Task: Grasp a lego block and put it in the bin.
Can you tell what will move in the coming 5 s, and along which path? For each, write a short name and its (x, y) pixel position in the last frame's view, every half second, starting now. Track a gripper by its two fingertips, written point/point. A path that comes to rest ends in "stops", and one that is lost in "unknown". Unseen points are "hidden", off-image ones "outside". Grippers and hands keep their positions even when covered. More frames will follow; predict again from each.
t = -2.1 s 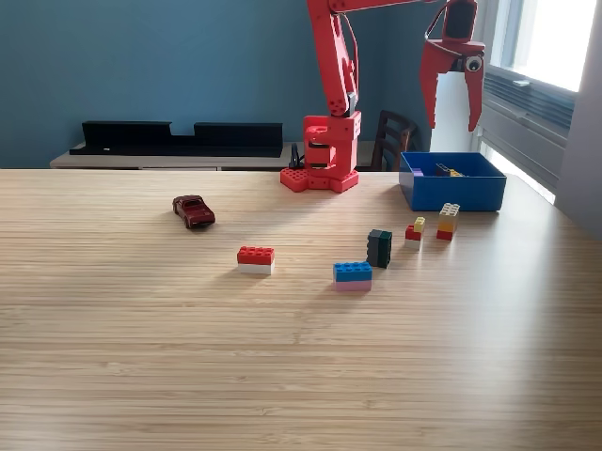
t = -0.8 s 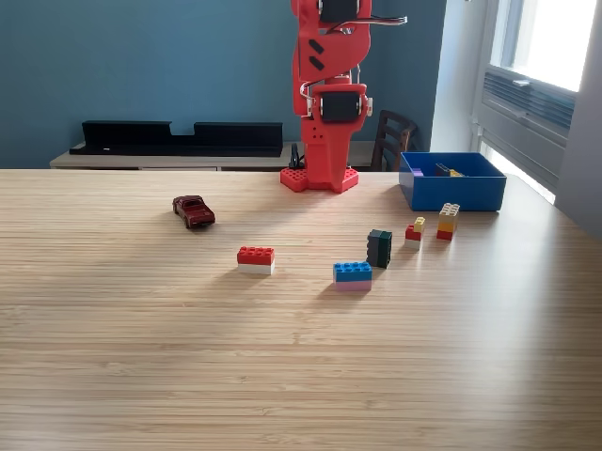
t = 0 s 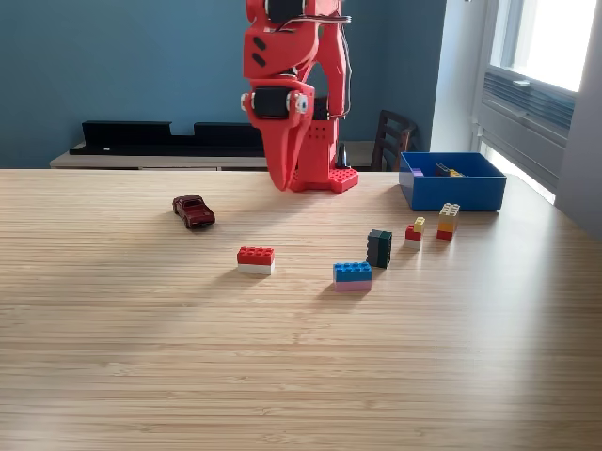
dark red toy car: (193, 211) (193, 211) (191, 210) (188, 207) (189, 207) (189, 208) (189, 208) (190, 208) (193, 207) (202, 196) (268, 146)
gripper: (288, 192)/(288, 192) (205, 184)/(205, 184) (223, 198)/(197, 200) (218, 196)/(184, 198) (180, 186)/(145, 183) (201, 193)/(169, 193) (194, 192)/(162, 191) (194, 200)/(162, 199) (202, 214)/(184, 217) (212, 207)/(196, 211) (270, 151)/(258, 154)

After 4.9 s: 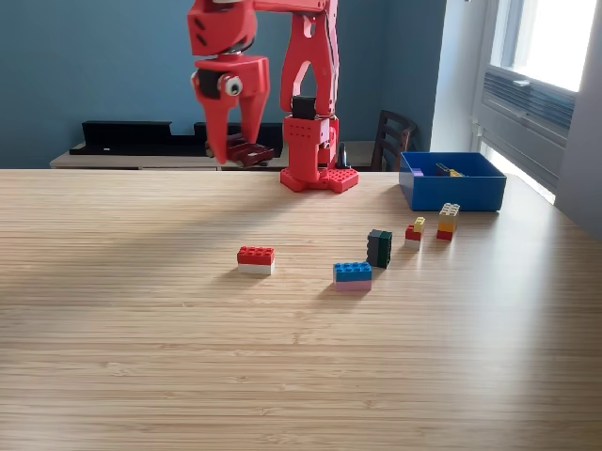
dark red toy car: (240, 151) (382, 123) (441, 122) (448, 139) (457, 156) (466, 173) stops
gripper: (242, 160)/(227, 164) (390, 133)/(397, 136) (431, 129)/(447, 131) (438, 154)/(454, 158) (456, 156)/(483, 165) (464, 158)/(464, 158) (362, 175)/(362, 175) (347, 175)/(347, 175) (315, 174)/(315, 174) (334, 183)/(334, 183) (355, 198)/(358, 204)

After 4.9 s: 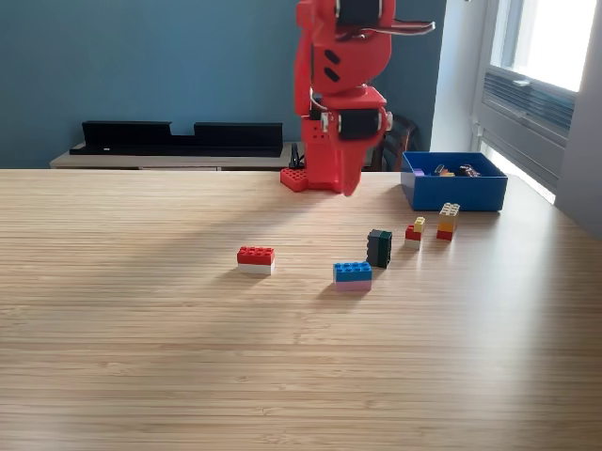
small white-red lego with yellow top: (414, 234) (414, 234) (414, 234) (414, 234) (414, 234) (414, 234) (414, 234) (424, 212) (442, 183) (472, 142) (475, 144)
gripper: (343, 193)/(343, 194) (415, 192)/(443, 208) (419, 198)/(449, 213) (405, 212)/(433, 229) (400, 231)/(425, 252) (405, 232)/(422, 246) (406, 237)/(422, 250) (406, 236)/(412, 241) (444, 197)/(451, 201) (479, 159)/(487, 161) (456, 143)/(464, 145)

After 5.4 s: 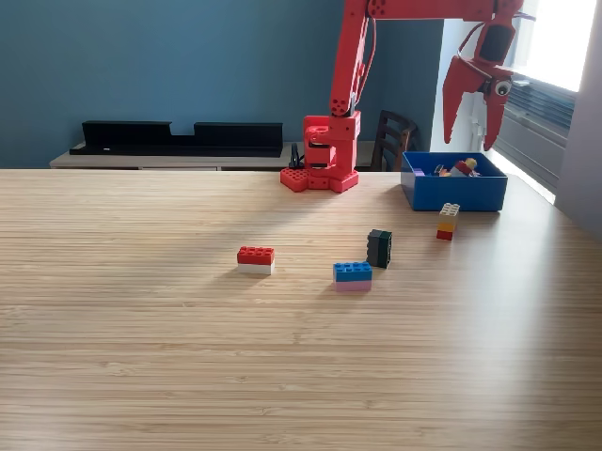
red and white lego block: (256, 260) (256, 260) (256, 260) (256, 260) (256, 260) (256, 260) (256, 260) (256, 260) (256, 260) (258, 260) (269, 252)
gripper: (450, 146)/(473, 152) (450, 150)/(454, 151) (407, 173)/(407, 173) (375, 212)/(375, 212) (374, 216)/(374, 216) (322, 228)/(322, 228) (280, 225)/(273, 231) (276, 217)/(269, 224) (274, 250)/(266, 274) (256, 261)/(248, 280) (264, 266)/(261, 271)

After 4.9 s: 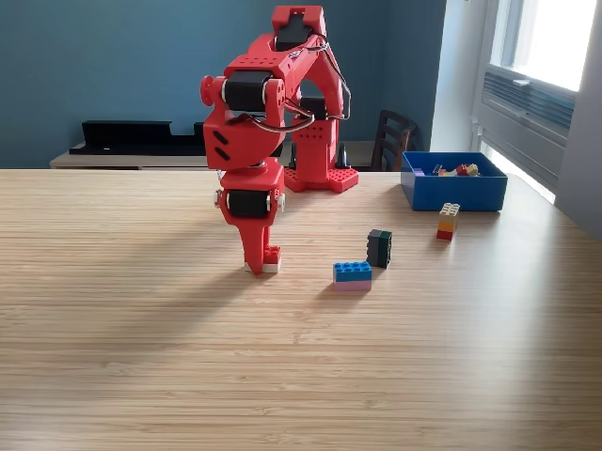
red and white lego block: (262, 259) (296, 225) (417, 126) (451, 150) (432, 170) stops
gripper: (260, 266)/(258, 271) (293, 235)/(291, 240) (413, 137)/(419, 137) (444, 158)/(451, 160) (446, 157)/(481, 168) (438, 165)/(440, 166) (361, 204)/(361, 204) (358, 218)/(358, 218) (358, 219)/(358, 220) (358, 220)/(359, 220) (394, 220)/(399, 224)

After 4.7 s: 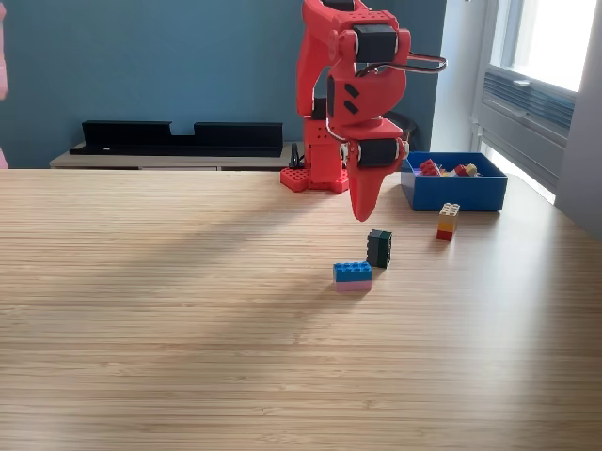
white-yellow-red lego stack: (448, 222) (448, 222) (448, 222) (448, 222) (444, 221) (444, 207) (459, 173) (475, 140) (486, 127) (488, 120) (490, 155)
gripper: (360, 222)/(360, 222) (424, 214)/(449, 227) (423, 204)/(468, 224) (427, 215)/(462, 228) (429, 224)/(459, 234) (428, 223)/(435, 226) (419, 195)/(425, 198) (468, 152)/(477, 153) (487, 134)/(495, 134) (478, 131)/(485, 131) (485, 125)/(518, 124)

